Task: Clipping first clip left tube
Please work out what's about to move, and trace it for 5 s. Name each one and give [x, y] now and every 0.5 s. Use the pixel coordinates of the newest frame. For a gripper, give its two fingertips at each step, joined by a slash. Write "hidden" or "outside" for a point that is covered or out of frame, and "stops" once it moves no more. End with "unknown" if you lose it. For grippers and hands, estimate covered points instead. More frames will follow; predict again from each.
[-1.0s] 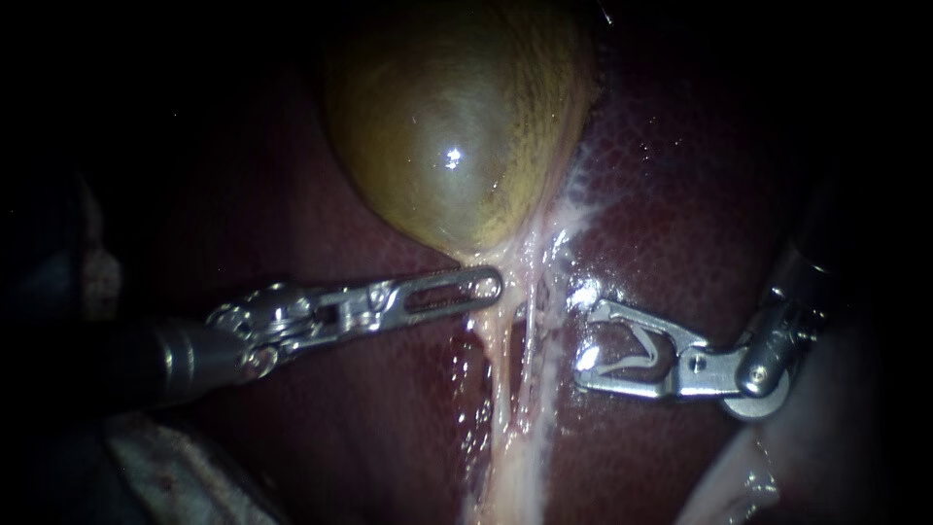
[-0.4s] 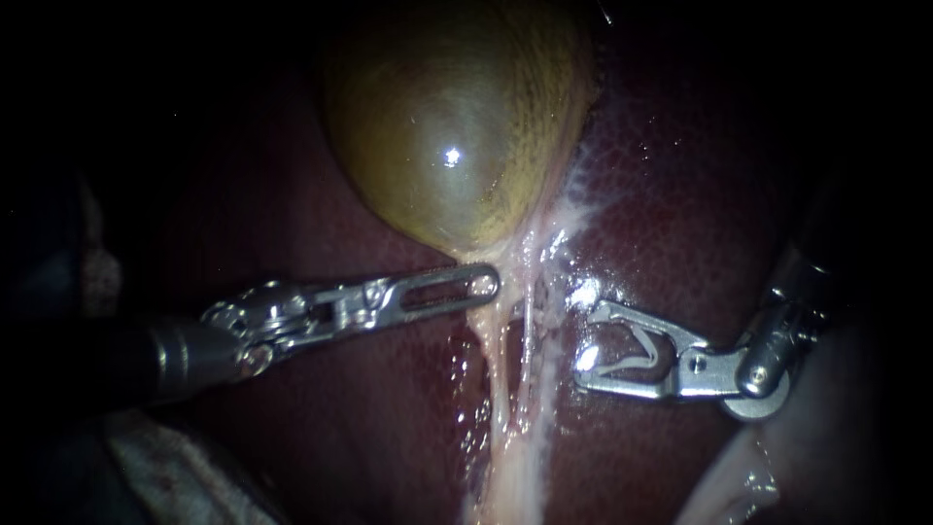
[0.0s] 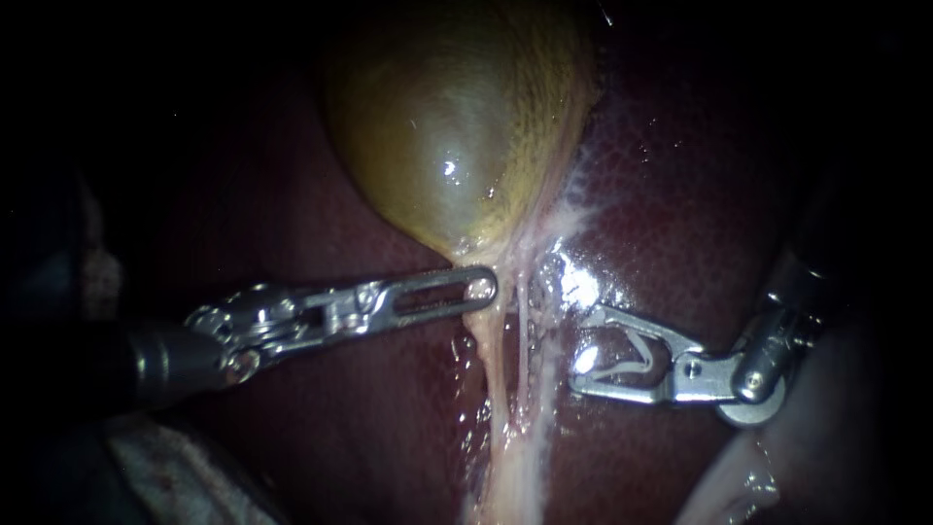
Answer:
white surgical clip: [618, 350] [606, 359] [577, 372] [553, 384] [534, 392] [536, 396] [542, 398] [569, 392] [573, 395] [548, 398] [536, 406]
left gripper: [494, 281]/[493, 289] [494, 284]/[493, 292] [499, 290]/[497, 298] [501, 294]/[500, 301] stops
right gripper: [589, 309]/[570, 385] [577, 315]/[558, 392] [551, 330]/[531, 403] [529, 341]/[506, 411] [514, 351]/[486, 421] [516, 355]/[489, 425] [520, 359]/[497, 427] [550, 351]/[520, 423] [550, 354]/[525, 430] [523, 357]/[499, 430] [517, 365]/[487, 435]

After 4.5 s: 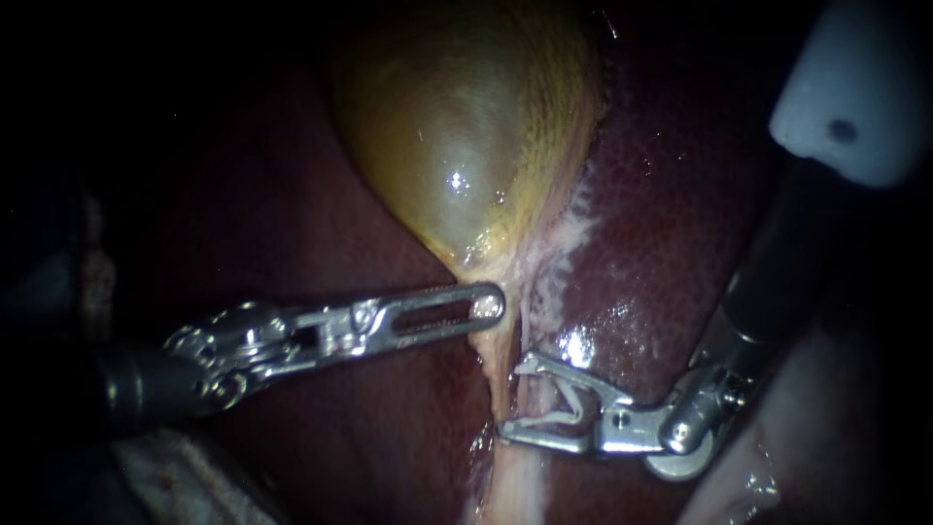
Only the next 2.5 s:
white surgical clip: [548, 398] [536, 406] [523, 414] [511, 422] [502, 427] [500, 426]
right gripper: [523, 357]/[499, 430] [517, 365]/[487, 435] [512, 373]/[475, 439] [491, 385]/[466, 448] [476, 396]/[462, 442] [471, 404]/[464, 419]

